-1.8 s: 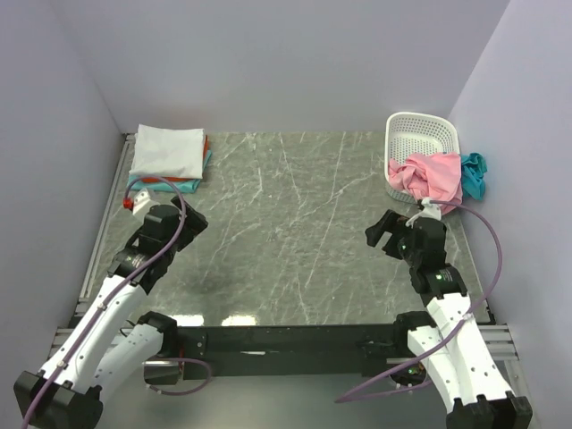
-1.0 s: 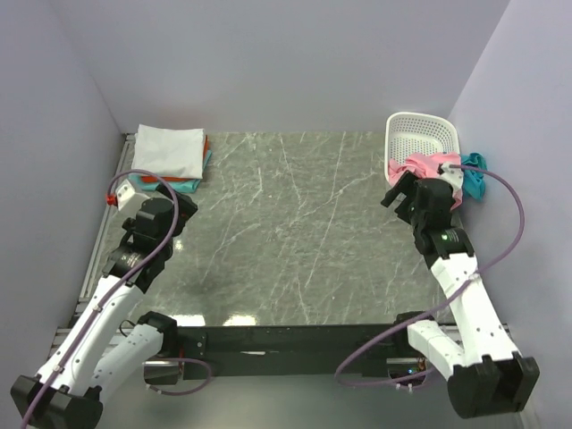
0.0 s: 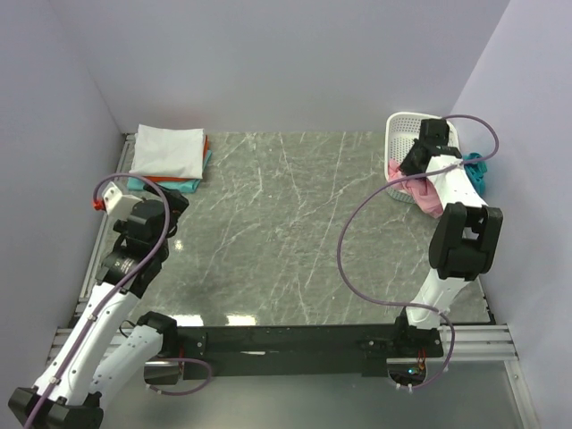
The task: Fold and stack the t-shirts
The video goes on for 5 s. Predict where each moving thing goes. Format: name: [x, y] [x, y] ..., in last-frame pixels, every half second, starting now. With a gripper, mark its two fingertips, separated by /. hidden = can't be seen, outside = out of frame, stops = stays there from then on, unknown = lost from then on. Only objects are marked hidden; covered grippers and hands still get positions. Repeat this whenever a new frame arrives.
pink t-shirt: [426, 181] [418, 175] [341, 176] [319, 210] [308, 233] [308, 233] [308, 233] [302, 228] [291, 208] [289, 207] [296, 227]
robot's left gripper: [156, 216]/[177, 191] [164, 220]/[186, 196] [164, 226]/[186, 202] [164, 231]/[186, 206] [206, 250]/[229, 233] [241, 266]/[259, 257] [256, 269]/[256, 269] [244, 252]/[244, 252] [206, 182]/[206, 182] [111, 168]/[111, 168] [154, 156]/[154, 156]
robot's right gripper: [405, 173]/[405, 173] [411, 151]/[411, 151] [351, 106]/[351, 106] [331, 167]/[331, 167] [360, 217]/[380, 227] [305, 212]/[326, 208] [296, 224]/[312, 220] [315, 213]/[315, 213] [379, 165]/[379, 165] [458, 156]/[458, 156] [425, 140]/[425, 140]

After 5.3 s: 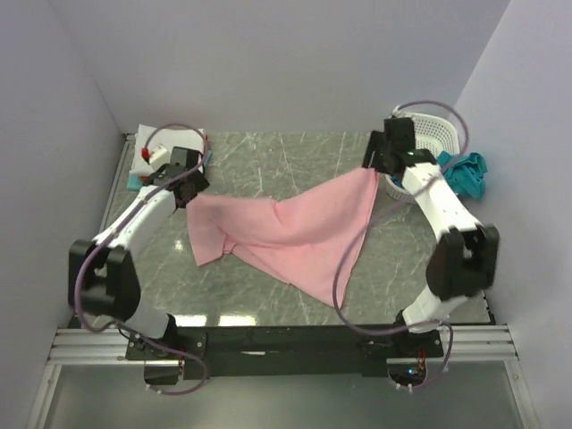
pink t-shirt: [295, 231] [290, 229] [290, 229] [290, 229] [290, 229] [290, 228] [290, 227] [287, 223] stops
robot's left gripper: [172, 204]/[196, 185] [168, 239]/[192, 218] [187, 275]/[205, 257] [188, 266]/[199, 255] [193, 256]/[193, 256] [183, 249]/[183, 249] [182, 249]/[182, 249] [182, 243]/[182, 243] [183, 239]/[183, 239] stops
robot's right gripper: [367, 162]/[389, 167] [359, 166]/[386, 173] [355, 189]/[379, 199] [356, 189]/[380, 199] [359, 209]/[385, 218] [325, 298]/[349, 293] [335, 292]/[335, 292] [334, 256]/[334, 256] [327, 230]/[339, 232] stops

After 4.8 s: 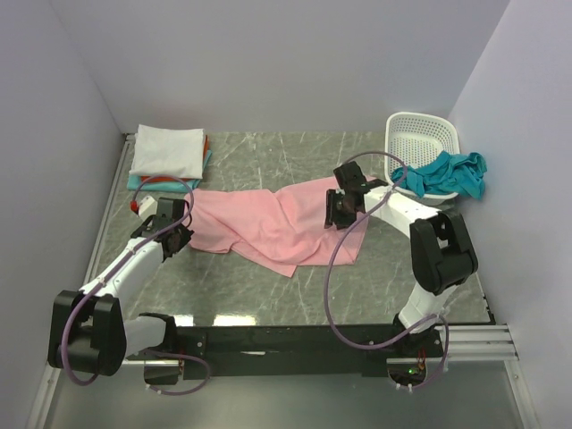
pink t-shirt: [285, 223] [285, 222] [284, 221] [255, 202] [238, 201] [258, 248] [269, 248] [280, 248] [282, 251] [282, 256] [282, 260]
robot's left gripper: [183, 238]/[183, 238] [183, 237]/[183, 237] [180, 232]/[180, 232] [142, 166]/[142, 166] [40, 130]/[40, 130] [16, 127]/[16, 127] [191, 134]/[191, 134] [216, 155]/[216, 155] [213, 176]/[213, 176] [208, 193]/[208, 193] [207, 214]/[207, 214]
robot's right gripper: [326, 227]/[337, 228] [329, 233]/[332, 233] [333, 222]/[333, 222] [369, 175]/[369, 175] [454, 157]/[454, 157] [465, 184]/[465, 184] [387, 176]/[387, 176] [371, 176]/[371, 176] [372, 179]/[372, 179] [378, 186]/[378, 186] [384, 189]/[384, 189]

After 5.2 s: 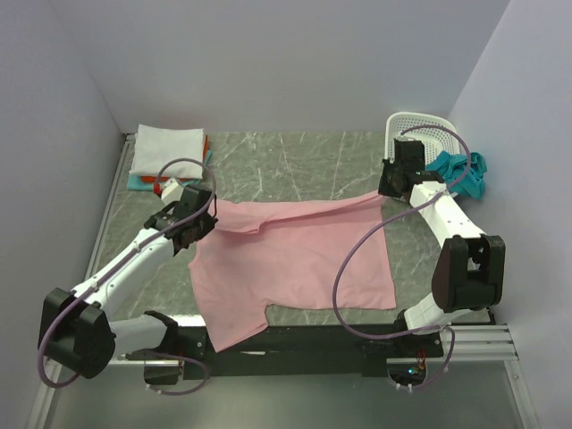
pink t-shirt: [282, 262] [283, 264] [283, 267] [283, 267] [282, 266] [278, 246] [275, 233] stops
robot's left gripper: [208, 224]/[208, 224] [208, 245]/[208, 245] [201, 265]/[211, 256] [206, 244]/[231, 225] [214, 230]/[236, 213] [216, 207]/[236, 189] [216, 191]/[236, 174] [211, 202]/[235, 185] [221, 296]/[247, 278] [199, 306]/[215, 283] [206, 290]/[206, 290]
robot's right gripper: [383, 190]/[383, 190] [387, 193]/[387, 193] [386, 222]/[402, 228] [354, 204]/[377, 210] [337, 211]/[358, 217] [340, 196]/[359, 203] [340, 175]/[359, 183] [345, 177]/[367, 184] [347, 201]/[370, 207] [348, 199]/[371, 206] [350, 209]/[373, 216]

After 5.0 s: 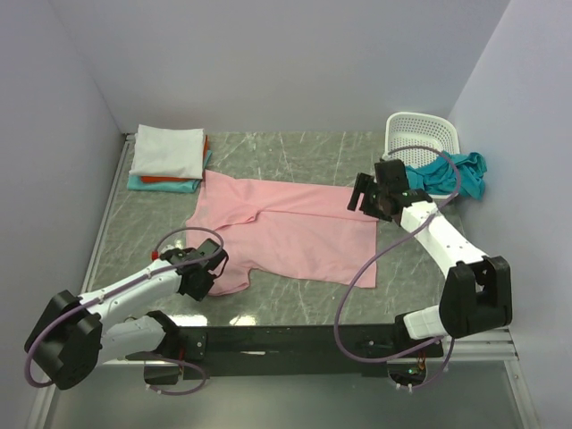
pink t-shirt: [275, 232] [275, 231] [275, 231] [278, 230] [284, 226] [283, 220] [283, 216] stops
robot's left gripper: [205, 290]/[205, 290] [207, 288]/[207, 288] [208, 285]/[208, 285] [212, 275]/[212, 275] [215, 248]/[215, 248] [216, 216]/[216, 216] [214, 193]/[214, 193] [217, 180]/[217, 180] [218, 178]/[219, 178] [212, 185]/[235, 171] [220, 207]/[243, 192]
robot's right gripper: [350, 206]/[373, 213] [354, 267]/[377, 277] [357, 283]/[370, 292] [365, 282]/[365, 282] [364, 259]/[364, 259] [366, 242]/[366, 242] [367, 234]/[367, 234] [366, 228]/[366, 228] [366, 221]/[366, 221] [354, 201]/[375, 211] [329, 192]/[350, 197]

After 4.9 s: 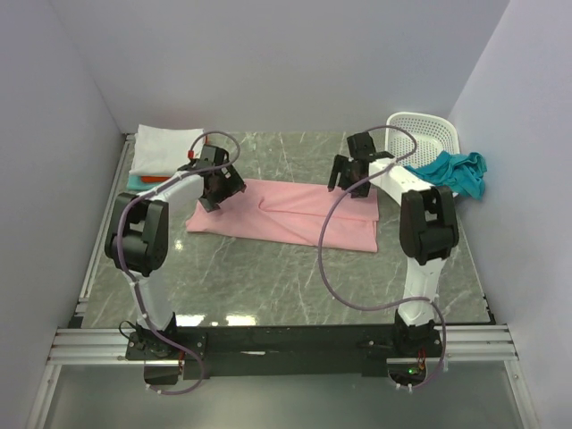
pink t-shirt: [283, 213] [292, 222] [292, 233] [287, 236] [281, 238] [281, 239] [281, 239] [281, 239] [281, 239] [279, 225] [278, 209]
robot's left gripper: [220, 207]/[242, 191] [237, 182]/[258, 168] [269, 172]/[290, 160] [279, 175]/[299, 163] [279, 169]/[300, 158] [259, 162]/[286, 152] [234, 294]/[257, 283] [243, 318]/[252, 313] [249, 317]/[250, 317] [256, 296]/[256, 296] [247, 233]/[247, 233]
robot's right gripper: [330, 191]/[351, 197] [332, 218]/[352, 225] [303, 273]/[324, 274] [278, 307]/[297, 299] [283, 276]/[307, 267] [309, 267]/[335, 267] [317, 299]/[338, 299] [323, 311]/[339, 312] [324, 316]/[326, 316] [315, 288]/[315, 288] [306, 234]/[306, 234]

